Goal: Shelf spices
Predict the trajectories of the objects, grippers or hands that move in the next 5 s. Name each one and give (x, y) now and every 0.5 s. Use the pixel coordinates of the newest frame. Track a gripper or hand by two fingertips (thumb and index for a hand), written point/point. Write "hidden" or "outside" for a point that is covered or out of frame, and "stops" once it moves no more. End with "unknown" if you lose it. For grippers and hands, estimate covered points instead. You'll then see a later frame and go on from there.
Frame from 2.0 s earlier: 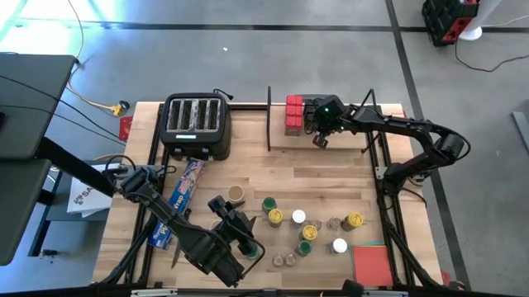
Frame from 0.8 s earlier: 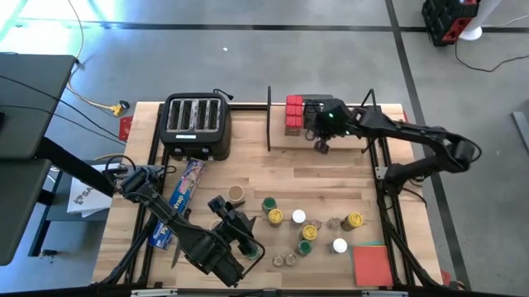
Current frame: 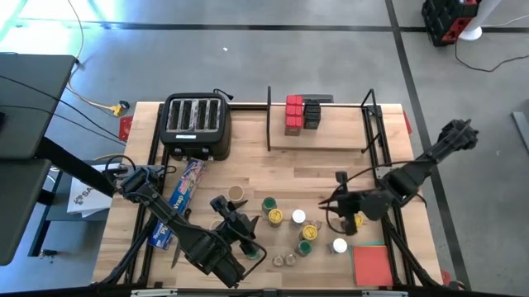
robot's right gripper: (319, 207)/(319, 205) (311, 227)/(308, 213) (307, 226)/(299, 214) (307, 226)/(295, 213) (302, 221)/(292, 211) (297, 216)/(292, 210) (306, 216)/(302, 210) (303, 217)/(299, 211) (296, 222)/(293, 205) (287, 219)/(293, 202) (292, 217)/(298, 202)

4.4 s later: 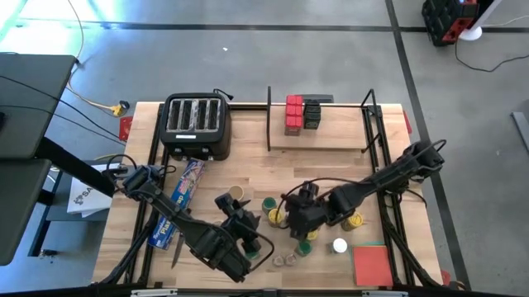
robot's right gripper: (287, 218)/(292, 202) (290, 217)/(297, 202) (297, 213)/(297, 201) (306, 208)/(298, 195) (311, 202)/(306, 185) (301, 201)/(307, 185) (307, 202)/(310, 187) (321, 185)/(323, 170) (323, 184)/(314, 171) (321, 185)/(311, 174) (317, 186)/(311, 177)

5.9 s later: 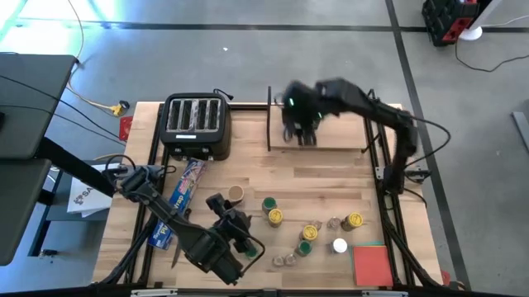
white-capped spice bottle: (289, 131) (279, 104) stops
hand on the right: outside outside (302, 288)/(315, 271) (298, 283)/(310, 264) (295, 280)/(308, 261) (294, 279)/(307, 259) (294, 279)/(306, 259) (294, 279)/(306, 260) (295, 279)/(306, 259) (295, 280)/(308, 258) outside
robot's right gripper: (295, 129)/(294, 117) (288, 103)/(289, 93) (282, 103)/(284, 93) (280, 107)/(281, 98) (278, 109)/(281, 99) (278, 109)/(280, 100) (278, 109)/(280, 99) (278, 109)/(280, 99) (278, 110)/(280, 98) (278, 109)/(280, 95) (287, 115)/(286, 98)

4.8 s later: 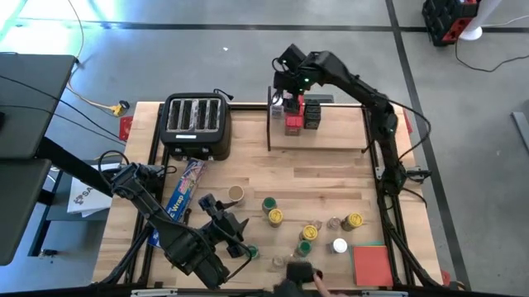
robot's right gripper: (282, 106)/(283, 91) (294, 136)/(291, 117) (283, 101)/(287, 91) (273, 100)/(275, 94) (275, 102)/(277, 96) (279, 101)/(282, 95) (280, 99)/(282, 93) (297, 126)/(297, 119) (344, 200)/(341, 192) (350, 247)/(349, 238) (350, 259)/(355, 250)

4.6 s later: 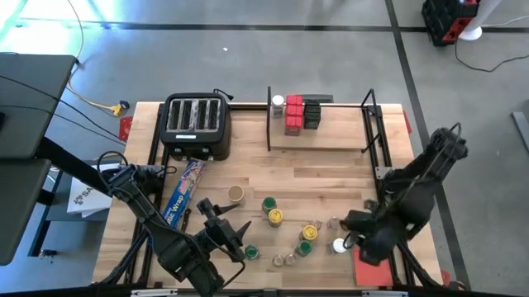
white-capped spice bottle: (336, 247) (336, 247) (336, 247) hidden hidden hidden hidden hidden hidden (290, 169) (290, 169)
robot's left gripper: (240, 204)/(251, 220) (241, 201)/(253, 217) (241, 202)/(252, 217) (241, 204)/(252, 219) (241, 204)/(252, 219) (242, 202)/(253, 218) (243, 199)/(254, 214) (245, 194)/(256, 208) (249, 198)/(259, 212) (288, 180)/(288, 196) (290, 158)/(289, 173)
robot's right gripper: (357, 243)/(358, 235) (344, 260)/(352, 250) (334, 250)/(350, 240) (334, 248)/(349, 238) (339, 251)/(348, 243) (337, 232)/(344, 223) (309, 183)/(310, 173) (292, 175)/(291, 162) (297, 173)/(296, 157) (323, 192)/(328, 176) (321, 199)/(327, 185)

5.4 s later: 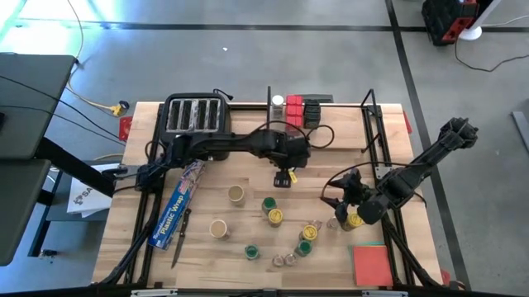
robot's left gripper: (291, 159)/(289, 173) (294, 157)/(293, 170) (292, 156)/(291, 170) (290, 157)/(289, 168) (286, 154)/(285, 164) (280, 122)/(281, 132) (276, 114)/(277, 124) (276, 110)/(278, 120) (275, 107)/(277, 117) (277, 104)/(280, 117) (285, 104)/(287, 117)

